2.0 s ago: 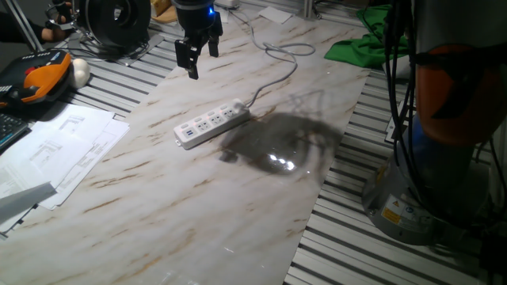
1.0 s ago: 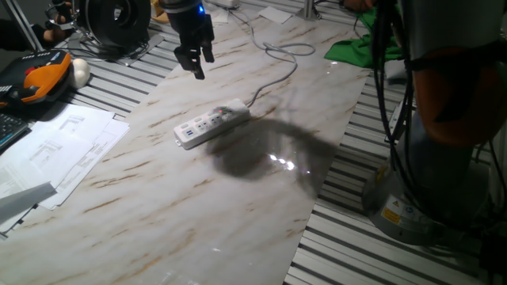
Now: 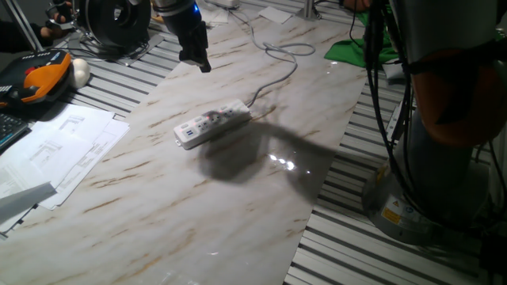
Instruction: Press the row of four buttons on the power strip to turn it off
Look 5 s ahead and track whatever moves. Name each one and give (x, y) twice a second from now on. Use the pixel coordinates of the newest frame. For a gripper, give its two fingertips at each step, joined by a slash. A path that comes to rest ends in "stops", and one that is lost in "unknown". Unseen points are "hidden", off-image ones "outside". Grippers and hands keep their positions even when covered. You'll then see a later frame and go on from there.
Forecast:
gripper: (207, 69)/(207, 69) (208, 68)/(208, 68) (209, 67)/(209, 67) (209, 67)/(209, 67) (209, 67)/(209, 67) (209, 67)/(209, 67) (209, 67)/(209, 67) (208, 69)/(208, 69) (211, 78)/(211, 78) (216, 87)/(216, 87) (219, 93)/(219, 93)

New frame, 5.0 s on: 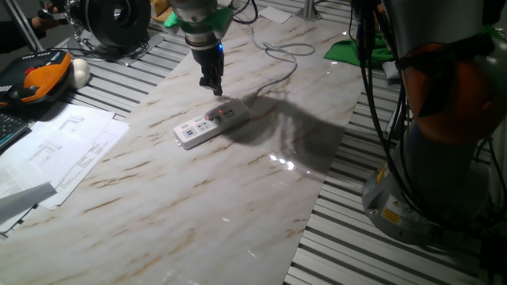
gripper: (219, 93)/(219, 93) (219, 96)/(219, 96) (220, 97)/(220, 97) (220, 97)/(220, 97) (220, 97)/(220, 97) (221, 99)/(221, 99) (222, 104)/(222, 104) (224, 106)/(224, 106) (224, 106)/(224, 106) (218, 103)/(218, 103) (212, 109)/(212, 109)

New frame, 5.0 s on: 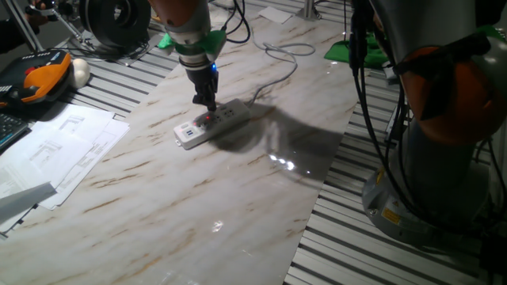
gripper: (212, 109)/(212, 109) (211, 113)/(211, 113) (210, 113)/(210, 113) (201, 112)/(201, 112) (199, 116)/(199, 116) (199, 119)/(199, 119) (199, 115)/(199, 115) (199, 114)/(199, 114) (200, 114)/(200, 114) (199, 114)/(199, 114) (185, 120)/(185, 120)

